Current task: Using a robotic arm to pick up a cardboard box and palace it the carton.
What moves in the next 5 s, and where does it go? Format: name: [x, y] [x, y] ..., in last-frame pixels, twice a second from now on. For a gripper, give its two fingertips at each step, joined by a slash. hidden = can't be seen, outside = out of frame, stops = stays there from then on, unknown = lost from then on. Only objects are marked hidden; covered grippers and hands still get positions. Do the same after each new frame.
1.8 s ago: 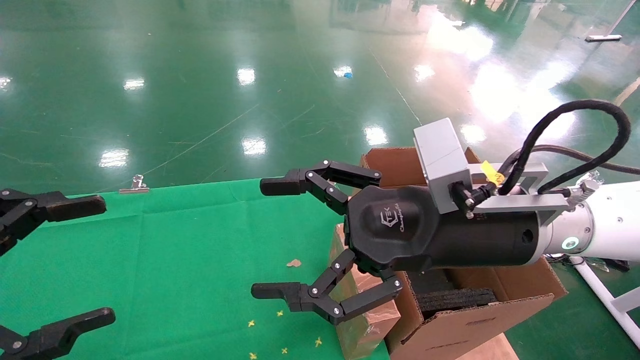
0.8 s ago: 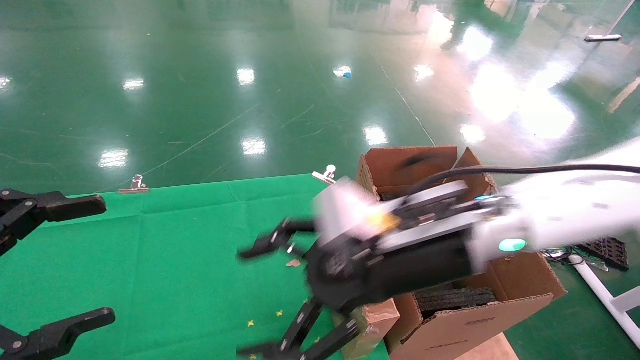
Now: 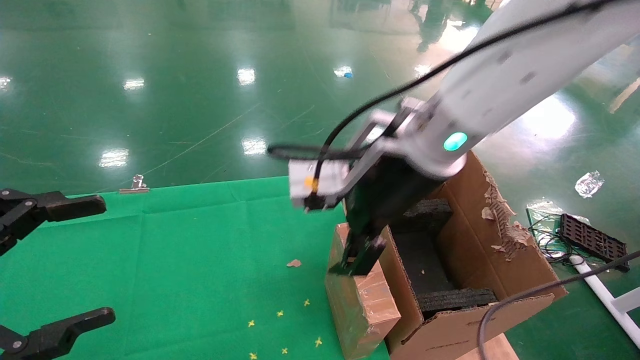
small taped cardboard box: [360, 291] [360, 291] [360, 291] [360, 291] [360, 291] [360, 291] [363, 291] [324, 228] [428, 94] [497, 195] [495, 235]
robot's left gripper: outside/[23, 253] outside/[23, 253] outside/[23, 253] outside/[23, 253] outside/[23, 253] outside/[24, 253] [38, 351]/[33, 259] [52, 322]/[49, 276] [56, 303]/[55, 291] [56, 301]/[55, 293] [54, 314]/[52, 282]
robot's right gripper: [330, 285]/[323, 235] [366, 302]/[355, 251] [370, 304]/[365, 255] [341, 275]/[369, 245] [345, 299]/[377, 275] [348, 309]/[380, 285] [354, 309]/[378, 291] [339, 238]/[348, 231] [422, 134]/[429, 131] [494, 196]/[501, 194] [507, 239]/[515, 238]

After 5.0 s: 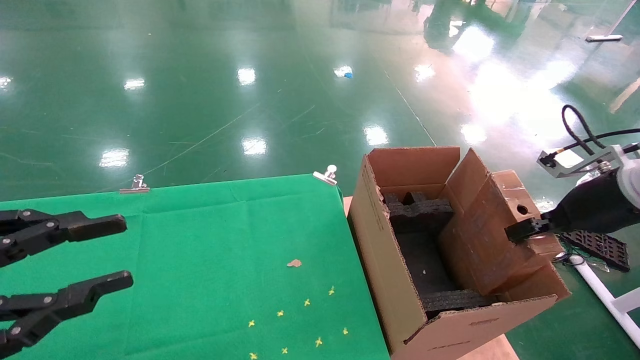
small taped cardboard box: [495, 235] [493, 244] [487, 244] [484, 246] [467, 256] [451, 266] stops
robot's left gripper: [54, 314]/[52, 282] [43, 343]/[39, 263] outside/[26, 255] outside/[23, 253] stops
robot's right gripper: [507, 239]/[515, 238] [499, 252]/[506, 251] [492, 251]/[497, 251] [489, 257]/[494, 257] [487, 249]/[500, 247] [474, 192]/[499, 188] [465, 130]/[500, 118] [399, 154]/[426, 135] [331, 201]/[349, 170] [282, 247]/[293, 198] [265, 284]/[269, 210]

